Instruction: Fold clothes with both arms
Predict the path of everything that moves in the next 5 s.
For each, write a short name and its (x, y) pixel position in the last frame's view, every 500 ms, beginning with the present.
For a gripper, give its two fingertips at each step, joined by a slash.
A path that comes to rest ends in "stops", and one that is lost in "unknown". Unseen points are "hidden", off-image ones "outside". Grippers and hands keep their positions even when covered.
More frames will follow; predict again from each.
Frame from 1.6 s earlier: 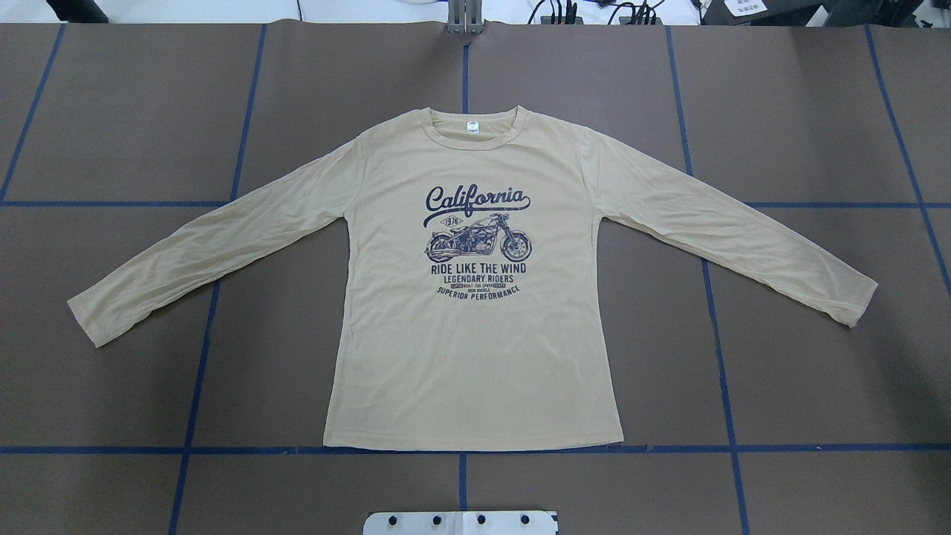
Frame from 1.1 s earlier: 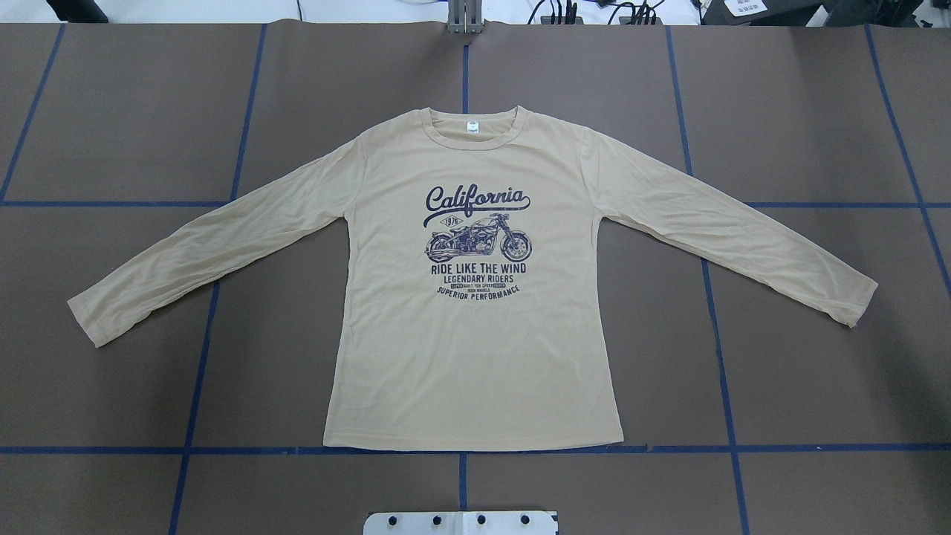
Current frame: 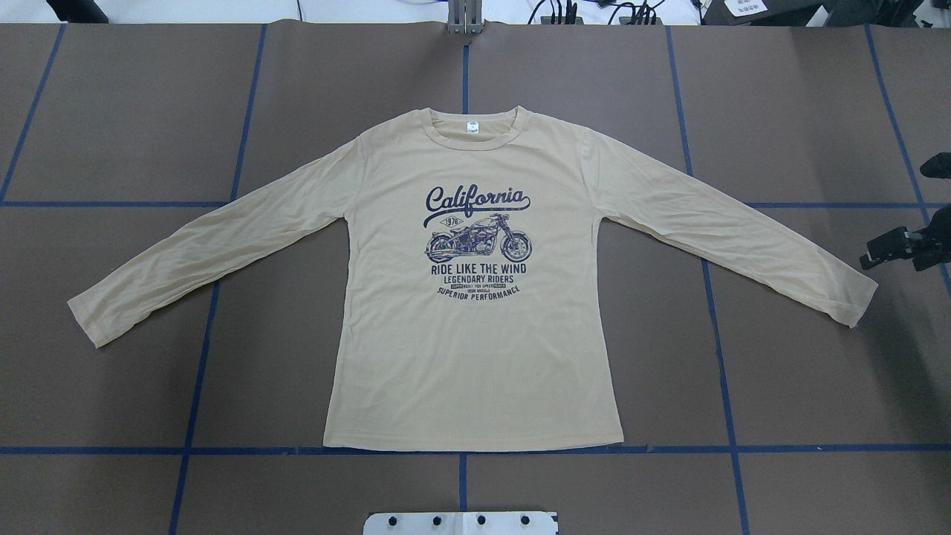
cream long-sleeve shirt: (473, 278) (473, 278) (473, 278) (473, 278) (473, 278) (467, 278) (452, 277) (440, 278) (435, 278) stops
robot's right gripper: (865, 265)/(914, 266) (856, 272)/(906, 274) (858, 278)/(902, 280) (860, 282)/(892, 283) (866, 280)/(867, 280) (833, 239)/(834, 239) (666, 155)/(667, 155) (512, 113)/(512, 113) (418, 110)/(419, 111) (374, 117)/(374, 117) (356, 129)/(356, 129)

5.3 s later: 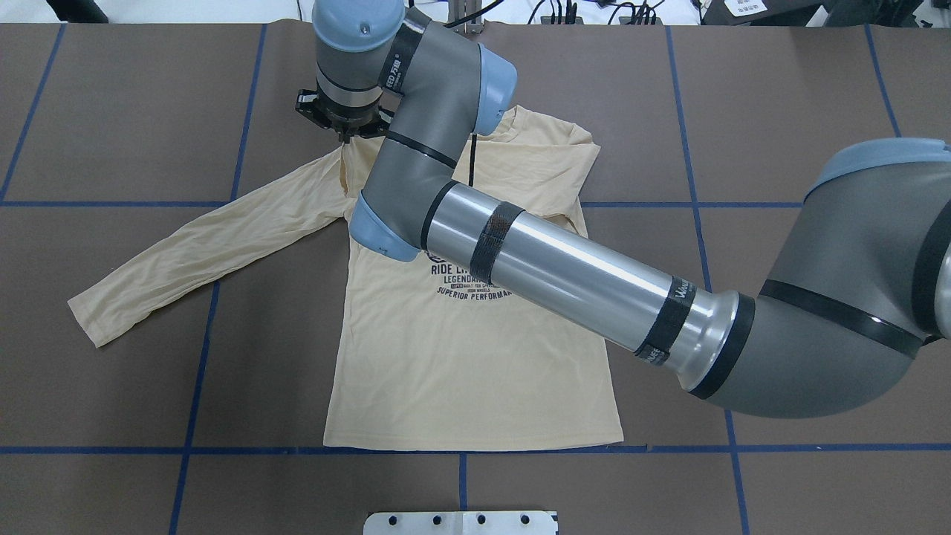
robot's left gripper: outside outside outside/(24, 177) (41, 203)/(89, 216) (42, 236)/(89, 251) (40, 262)/(79, 277) (57, 282)/(87, 294) (68, 298)/(90, 307) (65, 301)/(86, 310) (73, 304)/(81, 307) (96, 292)/(96, 293)
robot's right gripper: (346, 138)/(346, 139) (336, 155)/(337, 155) (303, 151)/(320, 156) (253, 112)/(314, 136) (334, 122)/(394, 149) (488, 144)/(545, 172) (537, 147)/(593, 175) (542, 147)/(597, 175) (539, 151)/(595, 178) (536, 156)/(592, 183) (542, 163)/(598, 189)

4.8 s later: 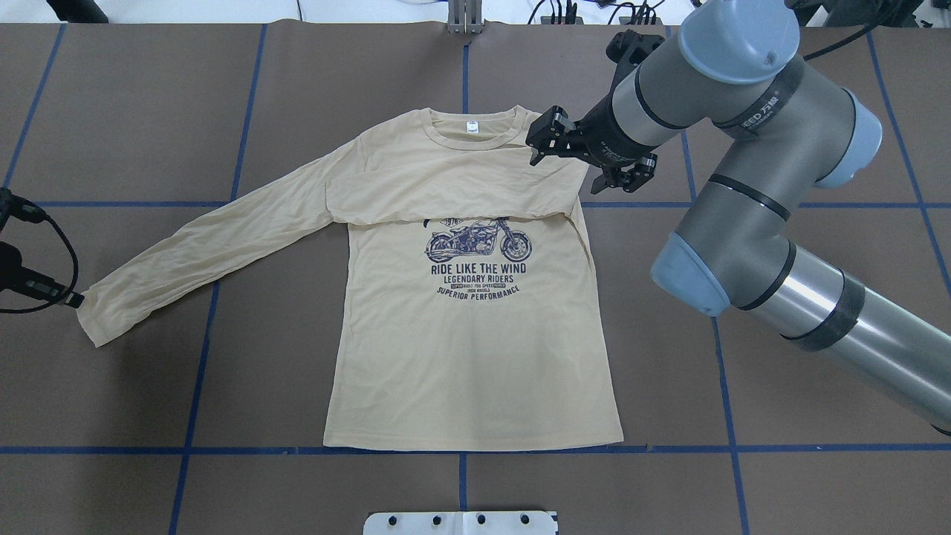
cream long-sleeve shirt: (431, 279) (444, 279) (457, 278) (464, 279) stops
robot's left gripper: (81, 302)/(81, 302) (174, 256)/(174, 256) (385, 199)/(385, 199) (515, 140)/(516, 140) (562, 150)/(562, 150) (562, 166)/(580, 159) (525, 178)/(577, 156) (419, 188)/(469, 174) (380, 177)/(429, 167) stops
robot's right gripper: (535, 161)/(591, 187) (580, 169)/(634, 194) (693, 167)/(749, 187) (808, 179)/(868, 187) (830, 182)/(891, 188) (828, 181)/(889, 187) (775, 196)/(832, 213) (651, 263)/(696, 297) (604, 373)/(650, 407) (601, 404)/(645, 438) (598, 407)/(640, 440)

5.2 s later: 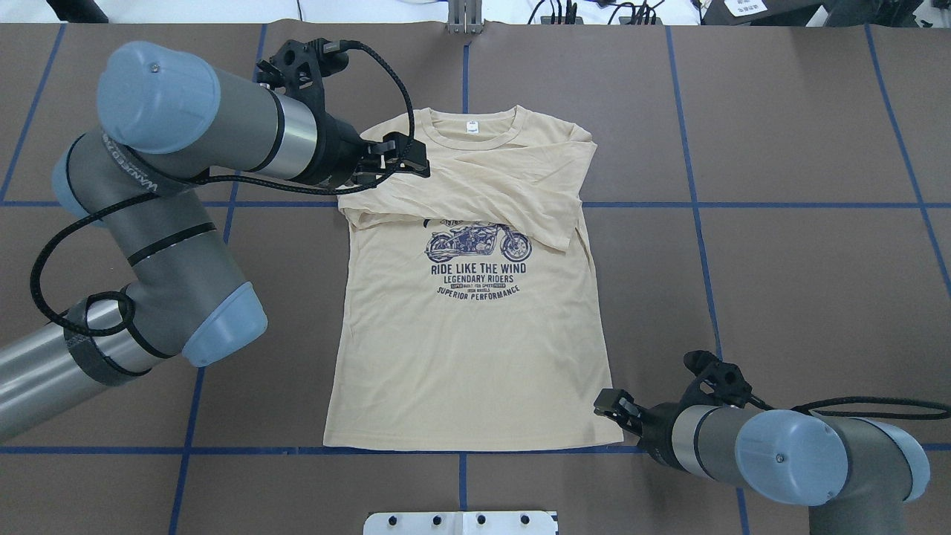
robot's left gripper: (378, 180)/(427, 170) (378, 182)/(427, 172) (378, 183)/(427, 173) (378, 183)/(427, 173) (378, 183)/(427, 173) (378, 183)/(426, 174) (378, 184)/(427, 174) (375, 186)/(423, 177) (375, 186)/(423, 177) (374, 188)/(422, 178) (332, 265)/(377, 248)
robot's right gripper: (600, 408)/(639, 439) (602, 412)/(636, 438) (600, 414)/(625, 434) (608, 421)/(614, 426) (617, 424)/(618, 424) (605, 418)/(634, 440) (601, 420)/(636, 447) (598, 425)/(633, 452) (607, 433)/(619, 442) (613, 433)/(614, 434) (616, 432)/(616, 433)

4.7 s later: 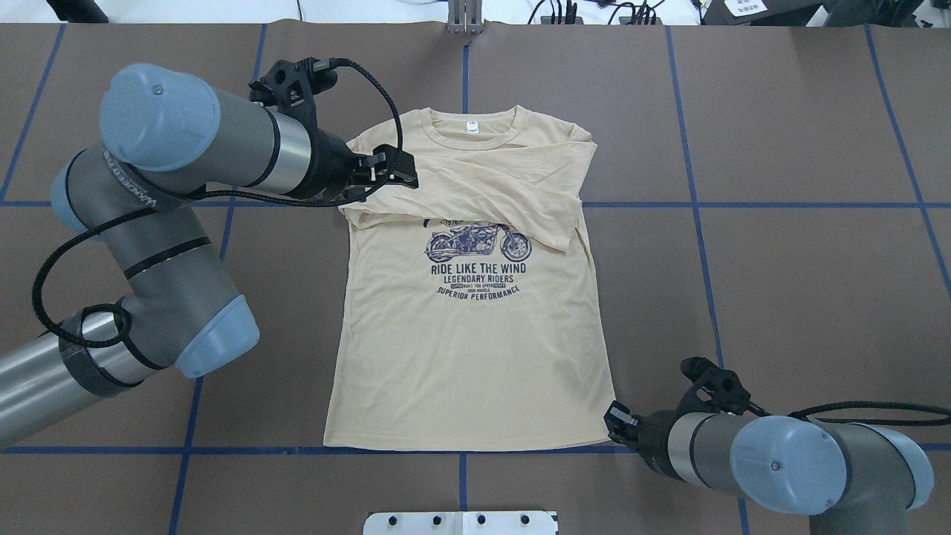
cream long-sleeve shirt: (468, 279) (468, 279) (468, 279) (468, 279) (468, 279) (468, 279) (468, 279) (468, 281) (468, 289) (468, 310) (464, 275)
robot's left gripper: (365, 198)/(413, 186) (319, 293)/(362, 276) (306, 381)/(345, 367) (306, 425)/(342, 412) (311, 442)/(343, 431) (315, 441)/(339, 433) (320, 440)/(335, 435) (330, 440)/(330, 439) (324, 453)/(324, 452) (321, 463)/(321, 463) (309, 384)/(309, 384)
robot's right gripper: (614, 432)/(615, 433) (616, 433)/(617, 433) (615, 431)/(616, 432) (614, 431)/(614, 431) (614, 431)/(615, 432) (614, 431)/(615, 432) (614, 431)/(614, 432) (613, 431)/(614, 432) (615, 434)/(616, 435) (622, 454)/(623, 454) (615, 375)/(617, 376)

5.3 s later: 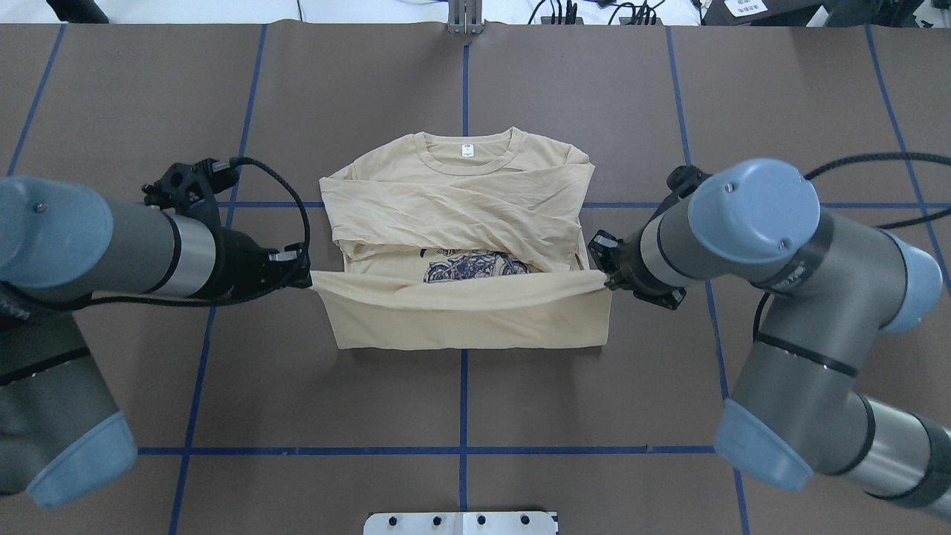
cream long-sleeve shirt: (465, 242) (464, 226) (466, 220) (464, 216) stops
robot's left gripper: (308, 282)/(308, 282) (315, 200)/(315, 200) (329, 159)/(329, 159) (330, 145)/(331, 145) (334, 136)/(334, 136) (330, 137)/(330, 137) (326, 139)/(327, 139) (326, 141)/(327, 140) (326, 142)/(326, 142) (318, 145)/(331, 140) (309, 140)/(346, 126)
robot's right gripper: (610, 285)/(611, 285) (615, 209)/(616, 210) (604, 174)/(605, 174) (590, 160)/(590, 161) (583, 160)/(584, 161) (573, 155)/(574, 155) (574, 155)/(575, 155) (573, 154)/(574, 154) (569, 149)/(570, 150) stops

